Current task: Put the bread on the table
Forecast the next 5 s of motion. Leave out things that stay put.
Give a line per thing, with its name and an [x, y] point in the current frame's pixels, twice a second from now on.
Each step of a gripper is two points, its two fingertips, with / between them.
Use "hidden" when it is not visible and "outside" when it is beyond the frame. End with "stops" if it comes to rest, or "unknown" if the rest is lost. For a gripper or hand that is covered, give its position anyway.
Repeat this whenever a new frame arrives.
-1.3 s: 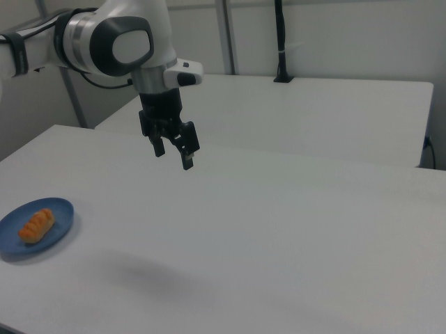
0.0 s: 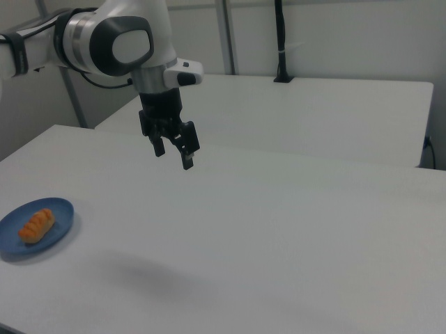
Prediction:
golden bread roll: [37, 225] [37, 225] [37, 225] [37, 225] [37, 225] [37, 224] [37, 221] [49, 216] [95, 207] [141, 198] [176, 209]
gripper: [188, 168]/[162, 157] [188, 168]/[163, 157] [167, 163]/[141, 155] [74, 174]/[48, 168] [49, 203]/[26, 195] [45, 229]/[24, 222] [43, 233]/[33, 231] [41, 218]/[37, 218] [75, 176]/[71, 176] [145, 180]/[140, 179] [190, 219]/[186, 218]

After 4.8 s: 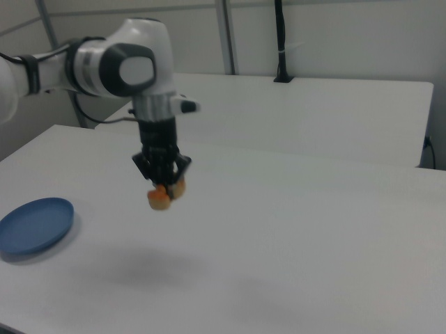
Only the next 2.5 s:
golden bread roll: [167, 193] [188, 229] [195, 244] [196, 249] [196, 255] [196, 255]
gripper: [169, 201]/[164, 200] [199, 241]/[195, 240] [199, 259]/[191, 258] [203, 265]/[184, 262] [209, 264]/[178, 260] [214, 222]/[185, 216]

